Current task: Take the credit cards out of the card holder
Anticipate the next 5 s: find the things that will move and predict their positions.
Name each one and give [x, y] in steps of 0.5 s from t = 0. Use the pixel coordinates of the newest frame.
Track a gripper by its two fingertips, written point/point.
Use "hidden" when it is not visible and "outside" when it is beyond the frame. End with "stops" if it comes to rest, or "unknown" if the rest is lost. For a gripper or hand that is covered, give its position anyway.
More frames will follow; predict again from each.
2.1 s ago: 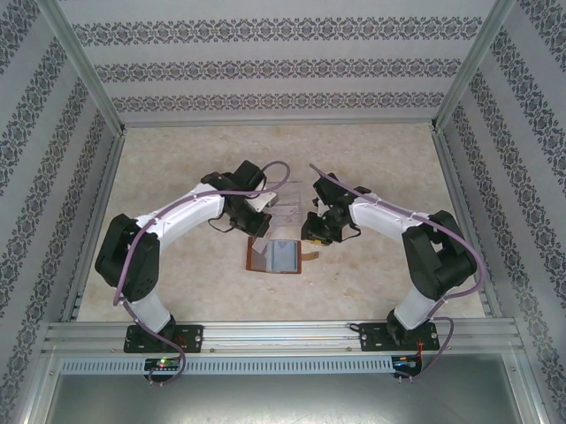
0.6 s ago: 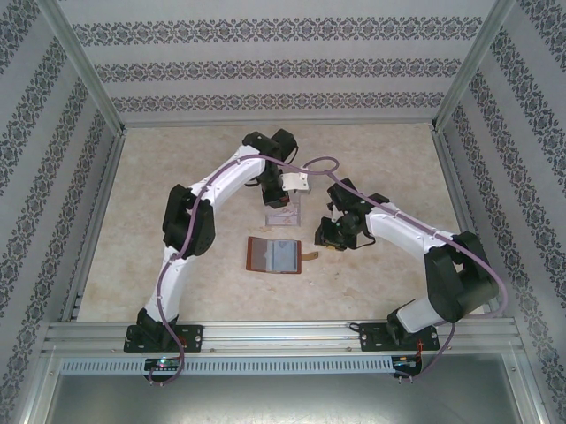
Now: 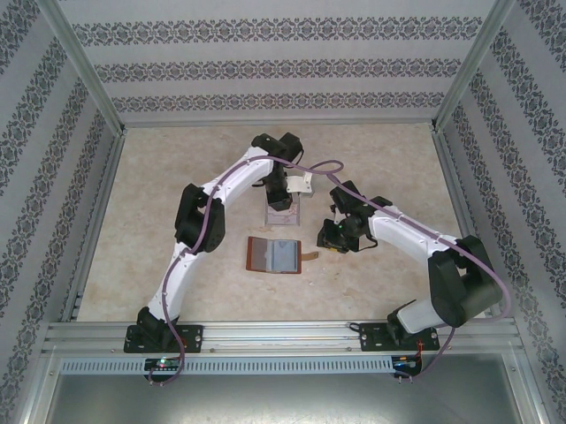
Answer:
robot's left gripper: [282, 206]/[283, 209] [283, 200]/[284, 204] [283, 187]/[284, 188] [274, 195]/[276, 196] [275, 210]/[277, 210] [281, 237]/[284, 237] [293, 249]/[296, 249] [292, 255]/[297, 253] [283, 257]/[291, 256] [268, 257]/[280, 256] [259, 252]/[273, 252]
robot's right gripper: [321, 246]/[328, 248] [321, 245]/[328, 247] [313, 245]/[320, 248] [304, 248]/[311, 250] [304, 252]/[312, 254] stops

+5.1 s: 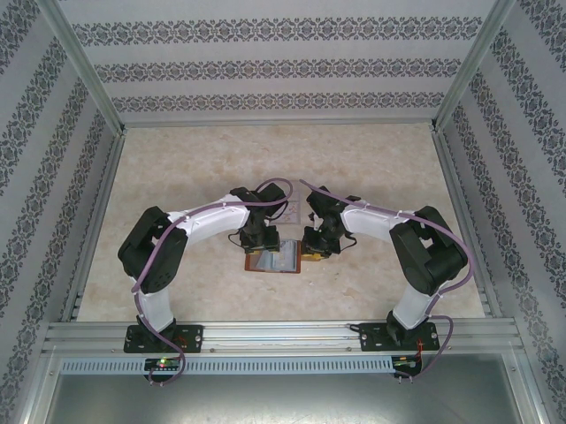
robot's left gripper: [259, 252]/[273, 252] [259, 251]/[271, 250] [271, 252]/[273, 252] [270, 253]/[270, 253] [249, 256]/[255, 256] [239, 254]/[245, 255] [259, 247]/[263, 247] [271, 249]/[274, 249] stops
robot's right gripper: [305, 255]/[312, 256] [305, 255]/[312, 256] [304, 255]/[311, 256] [304, 255]/[311, 256] [305, 255]/[311, 256] [305, 255]/[311, 256] [303, 254]/[310, 255] [292, 252]/[299, 253] stops

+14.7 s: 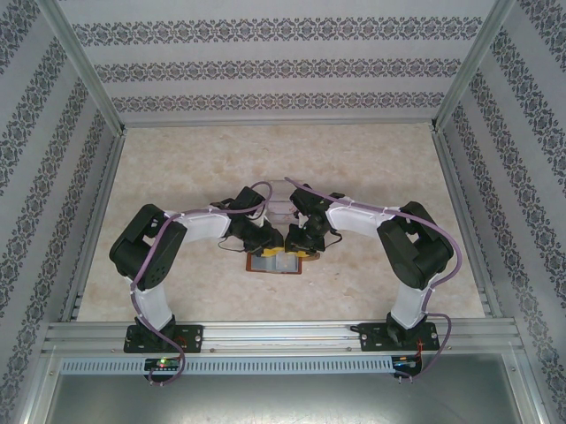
white credit card: [284, 255] [279, 254] [278, 254] [278, 254] [278, 254] [274, 253] [271, 250] [269, 236] [270, 221] [277, 199] [281, 191]
robot's left gripper: [277, 252]/[283, 249] [271, 250]/[279, 248] [270, 250]/[277, 248] [269, 251]/[276, 248] [272, 252]/[275, 251] [266, 249]/[268, 248] [264, 243]/[265, 243] [267, 229]/[267, 229] [269, 215]/[269, 215] [275, 197]/[275, 197] [281, 187]/[281, 187]
robot's right gripper: [289, 253]/[297, 255] [288, 253]/[297, 255] [289, 253]/[296, 255] [289, 253]/[296, 255] [289, 253]/[296, 255] [289, 253]/[296, 255] [289, 252]/[297, 254] [302, 238]/[310, 240] [312, 232]/[320, 235] [317, 236]/[325, 238] [319, 240]/[327, 242]

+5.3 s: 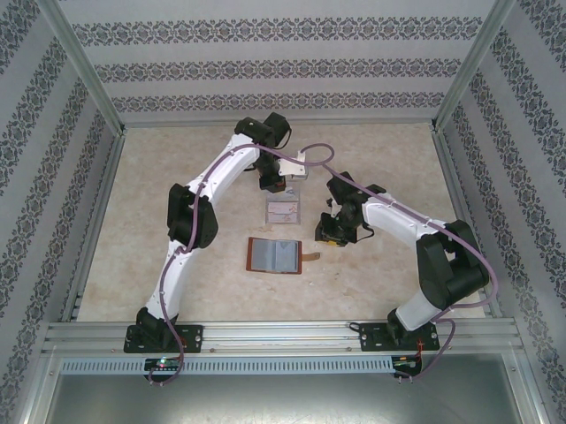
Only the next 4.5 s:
robot's left gripper: [280, 190]/[280, 190] [280, 200]/[280, 201] [276, 193]/[276, 200] [275, 188]/[278, 195] [272, 192]/[276, 195] [271, 197]/[275, 197] [264, 214]/[268, 213] [281, 235]/[284, 234] [291, 251]/[295, 250] [292, 254]/[298, 252]
robot's right gripper: [319, 241]/[327, 243] [319, 241]/[327, 243] [318, 241]/[326, 243] [312, 238]/[320, 240] [307, 239]/[315, 241] [302, 241]/[310, 243] [297, 251]/[304, 252] [303, 257]/[308, 258] stops

